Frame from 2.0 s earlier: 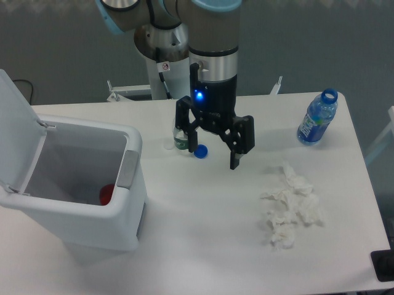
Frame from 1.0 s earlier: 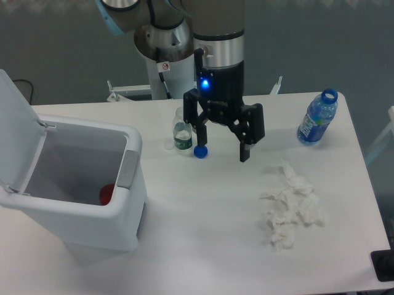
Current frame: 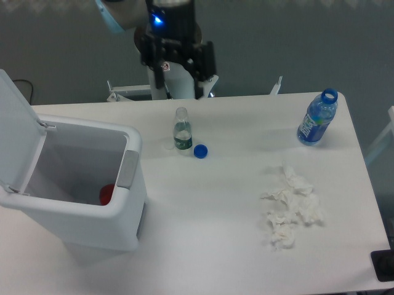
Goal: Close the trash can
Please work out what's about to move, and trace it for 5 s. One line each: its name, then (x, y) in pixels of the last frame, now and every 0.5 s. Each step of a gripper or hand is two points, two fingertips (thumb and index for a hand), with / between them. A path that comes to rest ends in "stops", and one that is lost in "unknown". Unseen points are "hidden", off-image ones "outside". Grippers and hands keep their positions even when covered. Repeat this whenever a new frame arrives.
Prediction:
white trash can lid: (12, 135) (12, 135) (12, 135) (12, 135) (12, 135) (12, 135) (12, 135) (17, 136) (28, 138) (41, 144) (55, 152)
gripper: (198, 93)/(161, 84) (124, 72)/(87, 61) (77, 59)/(42, 41) (25, 58)/outside outside outside outside outside (5, 120)/outside (52, 132)/(19, 111) (81, 140)/(45, 122)

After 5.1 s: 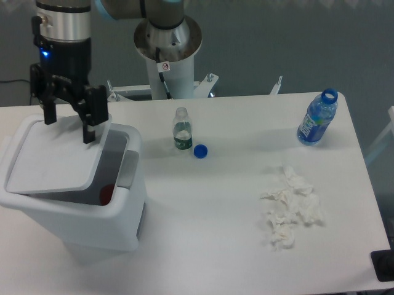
white trash can lid: (58, 154) (60, 156) (62, 157) (64, 159) (65, 161) stops
gripper: (87, 141)/(51, 123) (106, 144)/(68, 128) (125, 148)/(86, 134) (143, 157)/(102, 144) (146, 164)/(105, 151) (152, 171)/(111, 158) (154, 178)/(112, 166) stops

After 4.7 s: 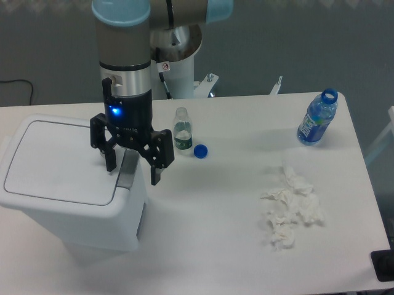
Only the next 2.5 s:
human hand: outside outside outside outside (76, 253)/(84, 233) (84, 235)/(99, 196)
gripper: (154, 182)/(113, 169) (154, 178)/(112, 166) (185, 171)/(142, 161) (254, 164)/(210, 155) (307, 146)/(268, 132) (314, 119)/(281, 103)

